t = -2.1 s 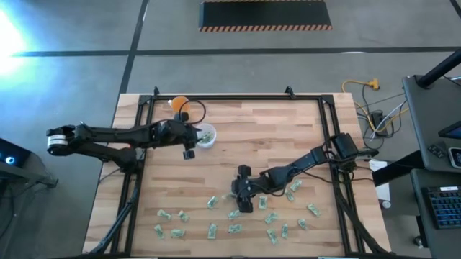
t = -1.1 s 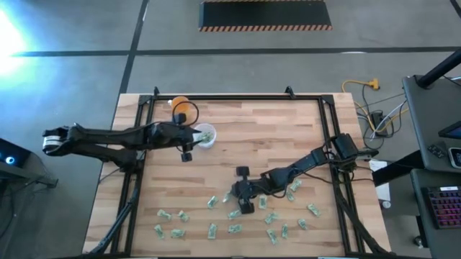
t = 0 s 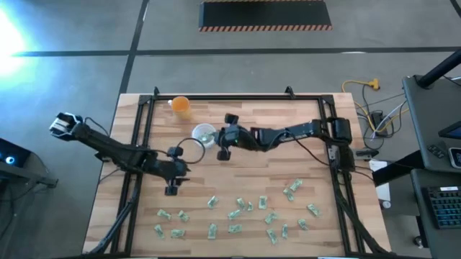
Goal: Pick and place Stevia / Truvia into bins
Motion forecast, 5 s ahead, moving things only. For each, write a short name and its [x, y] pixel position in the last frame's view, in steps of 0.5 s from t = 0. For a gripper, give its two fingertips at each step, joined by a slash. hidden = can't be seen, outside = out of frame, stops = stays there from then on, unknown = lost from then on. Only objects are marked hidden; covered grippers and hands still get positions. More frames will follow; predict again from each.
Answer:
green sweetener packet: [184, 217] [184, 217] [184, 217] [184, 217] [184, 217] [183, 214] [191, 187] [196, 155] [202, 136] stops
robot's left gripper: [190, 172]/[190, 178] [189, 179]/[188, 186] [187, 186]/[185, 193] [185, 208]/[183, 215] [185, 211]/[183, 217] [183, 211]/[183, 211] [193, 185]/[193, 185] [195, 148]/[195, 148] [201, 128]/[201, 128] [204, 126]/[204, 126] [205, 129]/[205, 131]
robot's right gripper: [213, 134]/[213, 134] [212, 129]/[212, 129] [209, 133]/[210, 128] [215, 149]/[215, 143] [221, 162]/[219, 156] [238, 174]/[236, 170] [263, 192]/[262, 187] [264, 195]/[263, 191] [262, 200]/[261, 195] stops

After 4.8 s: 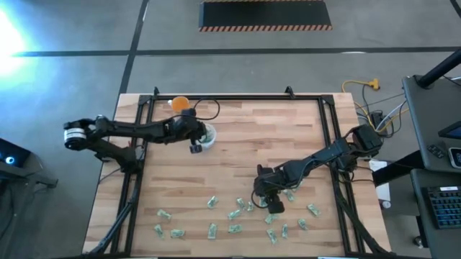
green sweetener packet: [263, 202] [263, 202] [262, 200] [257, 193] [237, 168] [221, 147] [210, 138] [205, 137] stops
robot's left gripper: [205, 129]/[205, 129] [204, 127]/[205, 134] [202, 128]/[204, 136] [196, 142]/[197, 151] [194, 168]/[193, 177] [195, 182]/[193, 191] [193, 188]/[191, 196] [192, 189]/[190, 197] [194, 188]/[192, 196] [204, 197]/[201, 206] [212, 200]/[210, 209]
robot's right gripper: [264, 201]/[262, 194] [262, 202]/[260, 195] [261, 198]/[260, 196] [256, 193]/[256, 193] [237, 166]/[237, 166] [220, 143]/[220, 143] [209, 136]/[209, 136] [204, 131]/[204, 131] [207, 133]/[207, 128] [226, 149]/[225, 143] [245, 162]/[244, 157]

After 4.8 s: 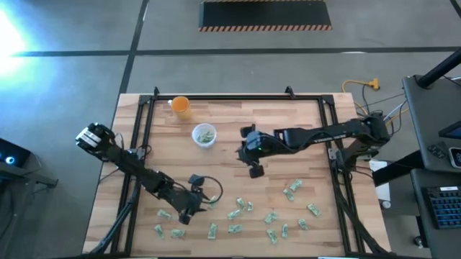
green sweetener packet: [212, 201] [212, 201] [212, 202] [213, 202] [210, 200] [200, 160] [202, 149] [204, 139] [205, 131] [205, 133] [205, 135]
robot's left gripper: [210, 201]/[207, 209] [211, 198]/[210, 206] [211, 198]/[211, 206] [211, 201]/[210, 205] [210, 200]/[210, 200] [200, 157]/[200, 157] [200, 138]/[200, 138] [201, 134]/[201, 134] [199, 130]/[200, 133] [201, 130]/[203, 137] [201, 132]/[203, 139]
robot's right gripper: [237, 158]/[236, 153] [253, 166]/[252, 161] [260, 169]/[259, 165] [260, 170]/[259, 167] [260, 170]/[259, 167] [260, 170]/[259, 167] [260, 170]/[259, 167] [260, 170]/[259, 167] [260, 171]/[260, 167] [278, 188]/[277, 185] [286, 193]/[285, 191]

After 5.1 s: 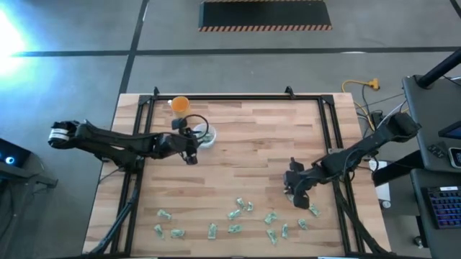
green sweetener packet: [289, 194] [289, 194] [289, 194] [287, 195] [285, 195] [282, 193] [274, 185] [254, 162] [236, 143] [212, 135] [203, 133]
robot's left gripper: [201, 132]/[203, 139] [201, 134]/[203, 141] [202, 138]/[203, 146] [200, 141]/[202, 149] [197, 144]/[198, 152] [197, 146]/[198, 154] [196, 154]/[196, 162] [188, 173]/[188, 181] [187, 185]/[186, 193] [186, 190]/[185, 198] [185, 192]/[184, 200]
robot's right gripper: [286, 193]/[286, 191] [285, 194]/[284, 192] [285, 194]/[285, 192] [285, 193]/[285, 189] [283, 195]/[283, 191] [283, 192]/[282, 191] [269, 181]/[269, 181] [249, 157]/[249, 157] [235, 140]/[235, 140] [208, 131]/[208, 131] [200, 129]/[200, 129]

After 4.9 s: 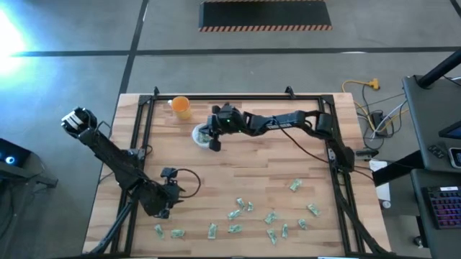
green sweetener packet: [164, 214] [164, 214] [164, 214] [164, 214] [164, 214] hidden hidden hidden [176, 209] [185, 186] [197, 146]
robot's left gripper: [185, 192]/[184, 200] [185, 193]/[184, 201] [180, 199]/[179, 206] [179, 201]/[178, 208] [169, 210]/[169, 217] [169, 216]/[169, 223] [167, 213]/[167, 217] [168, 213]/[168, 214] [179, 203]/[179, 203] [195, 170]/[195, 170] [197, 141]/[197, 141]
robot's right gripper: [200, 130]/[200, 130] [202, 130]/[202, 125] [214, 149]/[212, 143] [233, 174]/[230, 169] [246, 181]/[243, 176] [254, 180]/[251, 175] stops

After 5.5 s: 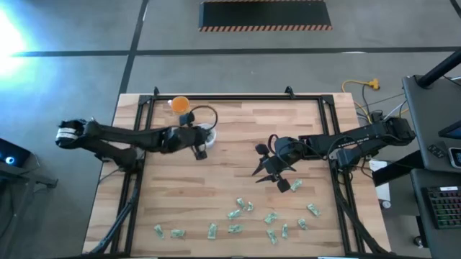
green sweetener packet: [296, 185] [296, 185] [296, 185] [296, 185] [296, 185] [296, 185] hidden hidden hidden hidden [269, 179]
robot's left gripper: [210, 131]/[210, 131] [211, 129]/[211, 129] [209, 126]/[211, 131] [203, 148]/[203, 154] [202, 153]/[202, 160] [202, 153]/[202, 160] [202, 153]/[202, 160] [202, 153]/[202, 160] [202, 153]/[202, 160] [202, 153]/[202, 160] [195, 156]/[194, 163]
robot's right gripper: [256, 182]/[253, 177] [256, 182]/[253, 177] [256, 182]/[253, 177] [271, 180]/[270, 174] [288, 181]/[288, 178] [298, 184]/[299, 180] [298, 185]/[298, 180] [294, 188]/[294, 183] [294, 187]/[294, 183] [290, 186]/[290, 186] [267, 178]/[267, 178]

